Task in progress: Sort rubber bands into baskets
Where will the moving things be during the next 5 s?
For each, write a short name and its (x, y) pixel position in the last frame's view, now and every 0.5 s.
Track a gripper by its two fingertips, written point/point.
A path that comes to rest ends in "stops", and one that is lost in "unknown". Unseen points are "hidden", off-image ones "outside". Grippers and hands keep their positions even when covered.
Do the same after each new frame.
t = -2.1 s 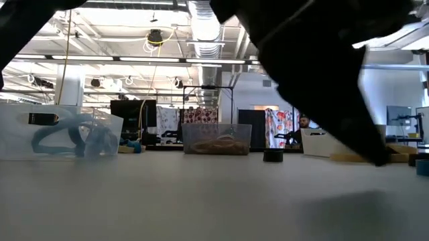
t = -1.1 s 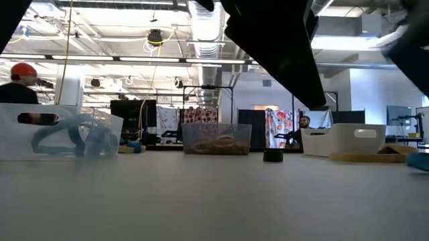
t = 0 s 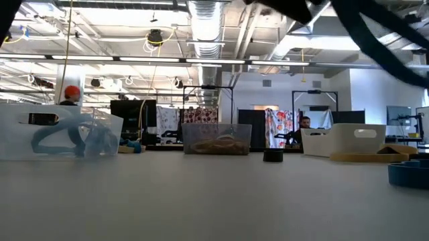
blue rubber band: (387, 37) (351, 52) (315, 50) (218, 45) (126, 44) (76, 80) (67, 116) (65, 130) stops
robot's left gripper: (304, 19)/(316, 2) (324, 20)/outside (328, 13)/(328, 13) (236, 17)/(236, 17) (139, 11)/(139, 11) (95, 70)/(95, 70) (85, 109)/(85, 109) (72, 115)/(74, 117) (95, 86)/(101, 86) (153, 58)/(155, 48) (186, 93)/(183, 84)
robot's right gripper: outside outside outside outside/(326, 0) (361, 5)/(344, 8) (363, 25)/(347, 24) (360, 23)/(344, 24) (363, 33)/(347, 32) (366, 37)/(348, 36) (393, 52)/(364, 51) outside/(423, 119)

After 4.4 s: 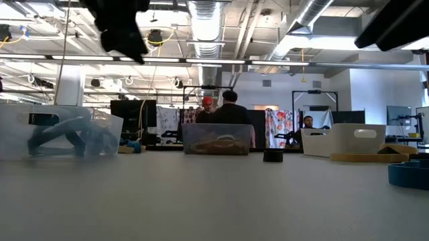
blue rubber band: (413, 175) (413, 175) (413, 175) (412, 171) (405, 155) (389, 135) (365, 115) (325, 92) (277, 65) (244, 43) (240, 40)
robot's left gripper: (143, 63)/(146, 54) (178, 81)/(176, 73) (215, 118)/(212, 110) (229, 93)/(223, 76) (239, 78)/(234, 61) (233, 88)/(228, 83) (226, 84)/(222, 85) (199, 32)/(194, 25) (192, 38)/(181, 19) (209, 33)/(195, 5) (215, 12)/outside
robot's right gripper: (378, 45)/(355, 44) outside/(415, 105) outside outside outside (383, 114)/(381, 113) (329, 64)/(328, 64) (289, 39)/(288, 39) (248, 4)/(247, 4) outside outside

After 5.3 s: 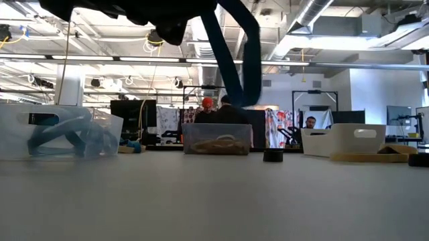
blue rubber band: (231, 44) (170, 54) (141, 63) (108, 82) (85, 100) (80, 110) (88, 105) (104, 91) (111, 115) (128, 152) (131, 156)
robot's left gripper: (214, 6)/(214, 6) (192, 17)/(192, 17) (152, 33)/(152, 33) (111, 49)/(111, 49) (86, 72)/(86, 72) (80, 91)/(80, 91) (94, 94)/(97, 96) (128, 56)/(132, 46) (115, 84)/(123, 81) (102, 91)/(110, 89) (121, 123)/(121, 125)
robot's right gripper: outside (218, 10)/(216, 14) (234, 14)/(229, 22) (266, 18)/(252, 28) (266, 17)/(253, 28) (292, 72)/(285, 68) (314, 141)/(311, 128) (287, 164)/(288, 154) (270, 163)/(272, 156) (262, 159)/(264, 153) (259, 157)/(261, 152)

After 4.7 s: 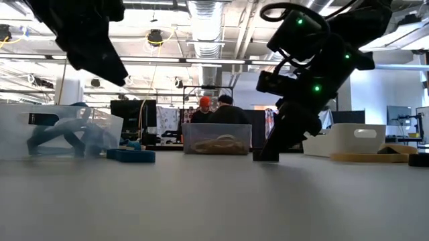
blue rubber band: (63, 133) (61, 133) (58, 134) (54, 136) stops
blue rubber band: (131, 156) (131, 156) (131, 156) (134, 145) (113, 116) (76, 82) (62, 110) (62, 124) (62, 129) stops
robot's left gripper: (123, 85)/(125, 78) (129, 129)/(128, 134) (128, 157)/(127, 164) (137, 156)/(137, 156) (130, 62)/(130, 62) (92, 55)/(92, 55) (81, 101)/(81, 101) (94, 97)/(95, 102) (105, 70)/(111, 67) (153, 59)/(157, 49) (178, 104)/(183, 101)
robot's right gripper: (261, 158)/(262, 153) (258, 157)/(261, 152) (258, 156)/(261, 152) (256, 155)/(259, 151) (256, 155)/(260, 151) (255, 154)/(259, 150) (255, 155)/(259, 150) (256, 155)/(259, 151) (256, 156)/(260, 152) (261, 158)/(263, 157) (266, 137)/(266, 137)

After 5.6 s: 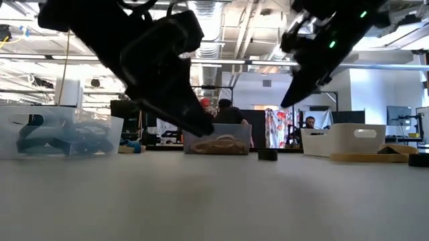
black rubber band: (267, 155) (280, 139) (292, 124) (304, 109) (326, 125) hidden hidden hidden hidden hidden hidden
tan rubber band: (369, 158) (369, 158) (369, 158) (369, 158) (369, 158) (369, 158) (370, 158) (370, 158) (371, 157) (339, 137) (322, 107)
black rubber band: (389, 152) (389, 152) (389, 152) (389, 152) (389, 152) (389, 152) (388, 152) (388, 152) (387, 152) (351, 153) (345, 155)
robot's left gripper: (202, 133)/(209, 132) (204, 151)/(210, 153) (223, 134)/(228, 136) (231, 124)/(237, 129) (235, 125)/(238, 133) (237, 128)/(239, 136) (237, 128)/(239, 136) (241, 126)/(245, 132) (242, 125)/(247, 130) (257, 104)/(264, 107) (277, 67)/(286, 61)
robot's right gripper: (281, 108)/(284, 108) (258, 159)/(270, 155) (266, 158)/(266, 158) (295, 113)/(295, 113) (332, 124)/(336, 123) (324, 130)/(336, 124) (329, 110)/(339, 108) (348, 142)/(354, 139) (354, 167)/(357, 163) (317, 118)/(317, 118) (296, 71)/(296, 72)

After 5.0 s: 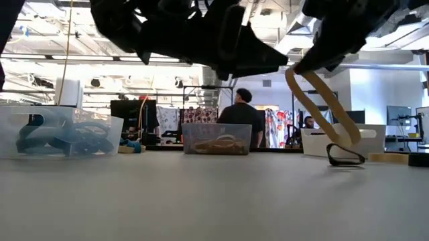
tan rubber band: (322, 107) (303, 88) (280, 91) (256, 94) (234, 95) (212, 108) (208, 122) (213, 128) (215, 134) (216, 140) (217, 143)
black rubber band: (345, 155) (354, 161) stops
robot's left gripper: (277, 67)/(286, 61) (283, 67)/(291, 62) (288, 59)/(288, 59) (270, 84)/(270, 84) (239, 74)/(239, 74) (212, 88)/(212, 88) (210, 106)/(210, 106) (212, 106)/(216, 106) (227, 101)/(230, 100) (257, 83)/(257, 80) (269, 84)/(265, 82)
robot's right gripper: (296, 71)/(296, 72) (283, 43)/(283, 43) (286, 35)/(285, 37) (295, 58)/(292, 68) (313, 84)/(306, 91) (311, 120)/(303, 120) (306, 117)/(299, 118) (302, 113)/(296, 115) (322, 127)/(311, 124) (368, 136)/(353, 132) (381, 137)/(362, 132)

